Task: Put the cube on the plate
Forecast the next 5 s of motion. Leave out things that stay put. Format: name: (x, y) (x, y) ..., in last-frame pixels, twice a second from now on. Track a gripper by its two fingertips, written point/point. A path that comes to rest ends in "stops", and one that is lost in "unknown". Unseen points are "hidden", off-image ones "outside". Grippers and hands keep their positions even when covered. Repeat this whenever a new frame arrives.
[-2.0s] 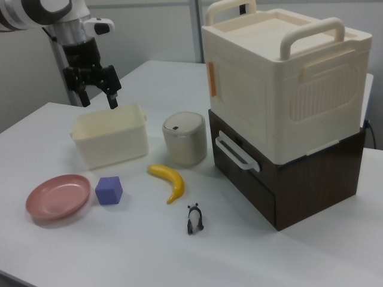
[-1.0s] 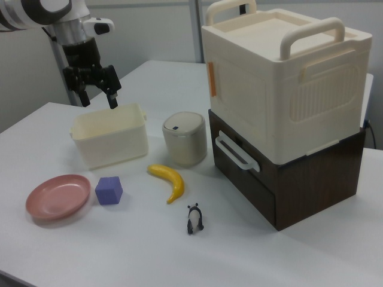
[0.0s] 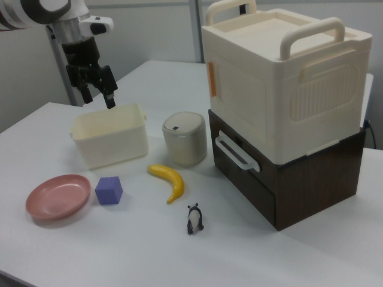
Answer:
gripper: (111, 108)/(91, 104) (113, 107)/(93, 103) (113, 107)/(92, 103) (114, 107)/(89, 105) (108, 114)/(81, 113) (107, 115)/(79, 115) (112, 132)/(85, 133) (113, 153)/(89, 156) (113, 173)/(90, 179) (118, 183)/(95, 190) (116, 189)/(102, 193)

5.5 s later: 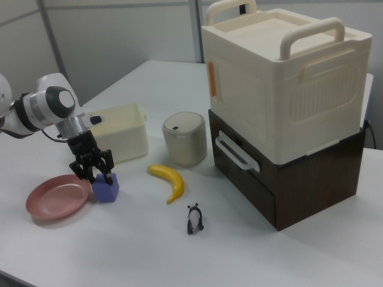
purple cube: (105, 188) (90, 191) (74, 193) (58, 196) stops
gripper: (111, 185)/(99, 189) (90, 175)/(77, 180) (68, 176)/(55, 181) (70, 173)/(48, 182) (73, 168)/(52, 176) (85, 138)/(66, 141) (114, 115)/(96, 110) (133, 113)/(110, 108) (133, 111)/(107, 106) (133, 111)/(107, 106) (126, 111)/(100, 106)

